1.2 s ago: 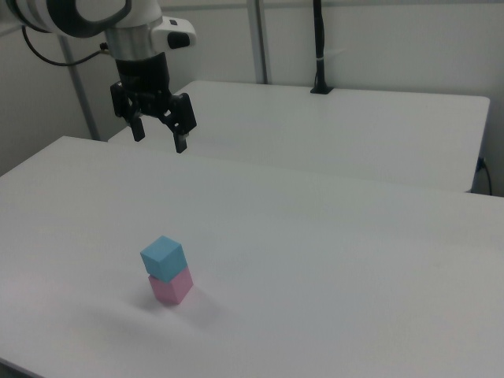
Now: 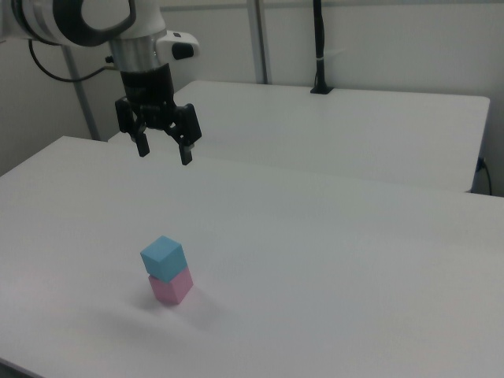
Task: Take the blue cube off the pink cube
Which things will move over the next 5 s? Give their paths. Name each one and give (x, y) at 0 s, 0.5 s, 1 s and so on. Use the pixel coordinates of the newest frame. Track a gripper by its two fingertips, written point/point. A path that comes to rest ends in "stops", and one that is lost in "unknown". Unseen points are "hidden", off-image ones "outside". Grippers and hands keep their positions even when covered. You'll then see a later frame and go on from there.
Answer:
blue cube: (164, 258) (164, 258) (164, 258) (164, 258) (165, 255) (167, 248) (168, 215) (161, 222) (155, 229) stops
robot gripper: (144, 155)/(187, 163) (144, 183)/(183, 193) (144, 212)/(180, 223) (144, 240)/(177, 253) (150, 239)/(176, 252) (156, 234)/(176, 247) (155, 203)/(177, 214) (149, 208)/(175, 216) (142, 213)/(174, 218) (141, 192)/(174, 198) (142, 159)/(176, 168)

